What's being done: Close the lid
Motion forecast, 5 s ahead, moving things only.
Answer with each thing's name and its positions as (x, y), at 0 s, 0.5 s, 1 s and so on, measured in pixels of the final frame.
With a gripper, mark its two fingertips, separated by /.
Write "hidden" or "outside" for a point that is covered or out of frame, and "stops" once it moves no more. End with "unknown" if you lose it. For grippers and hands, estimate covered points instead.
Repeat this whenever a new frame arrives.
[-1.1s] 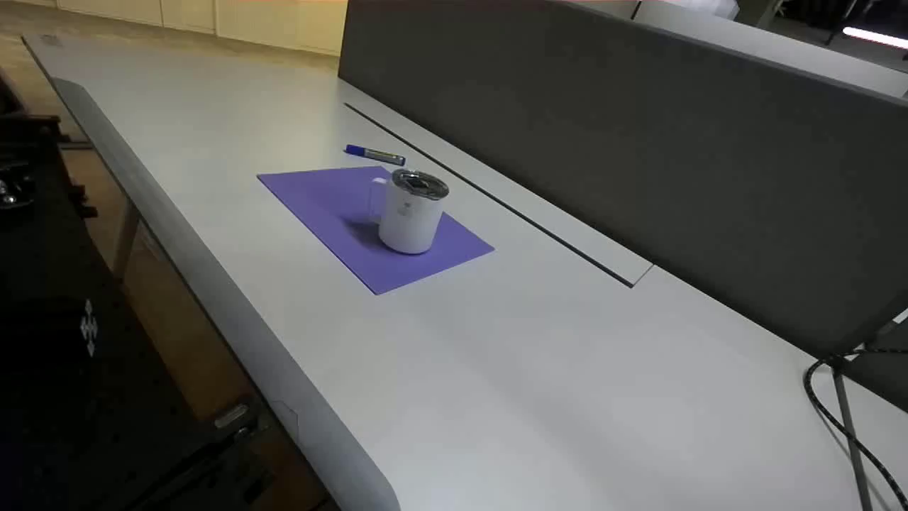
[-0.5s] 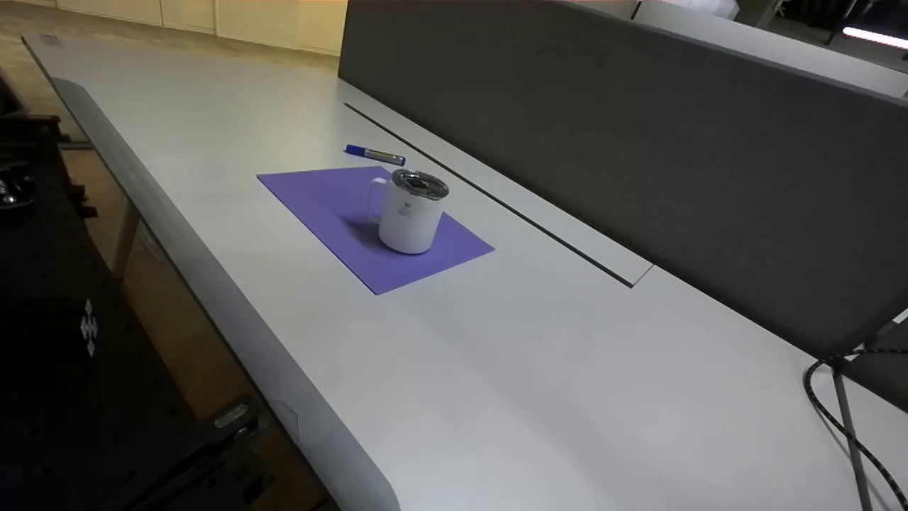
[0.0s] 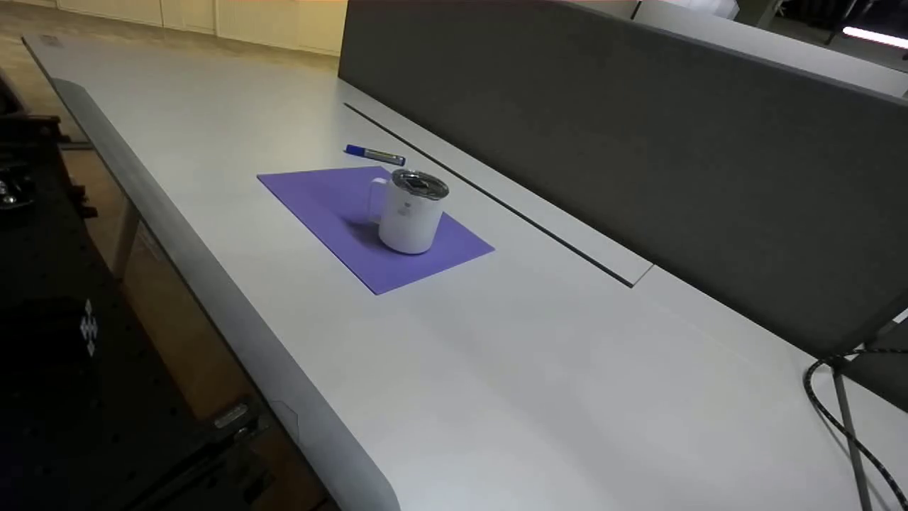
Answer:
black two-finger gripper: outside (349, 27)/(409, 24) (379, 55)/(438, 60) (394, 73)/(448, 80) (428, 122)/(464, 133) (436, 137)/(455, 149) (443, 151)/(447, 165) (438, 159)/(438, 174) (432, 166)/(430, 181) (426, 172)/(423, 187) (425, 171)/(422, 186)

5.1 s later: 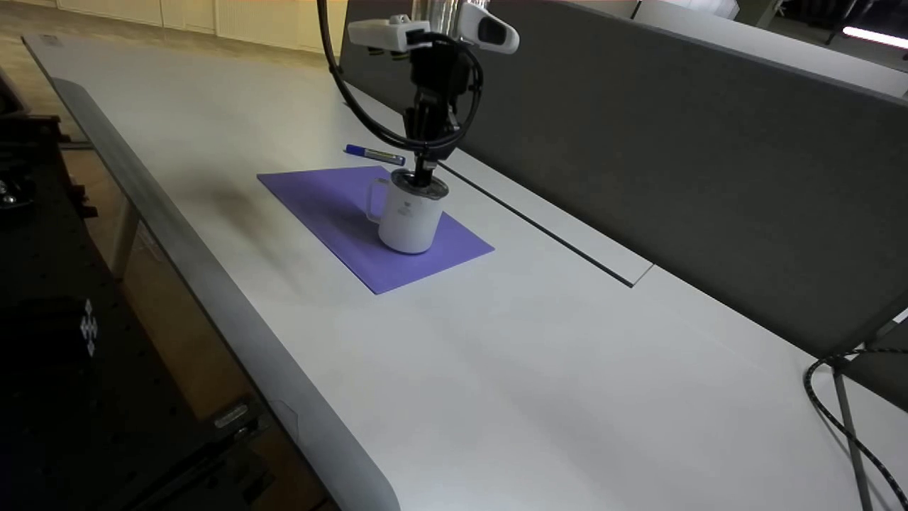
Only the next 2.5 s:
black two-finger gripper: (424, 170)/(421, 186) (428, 166)/(425, 181) (434, 156)/(432, 171) (455, 111)/(461, 125) (454, 98)/(477, 108) (453, 85)/(494, 91)

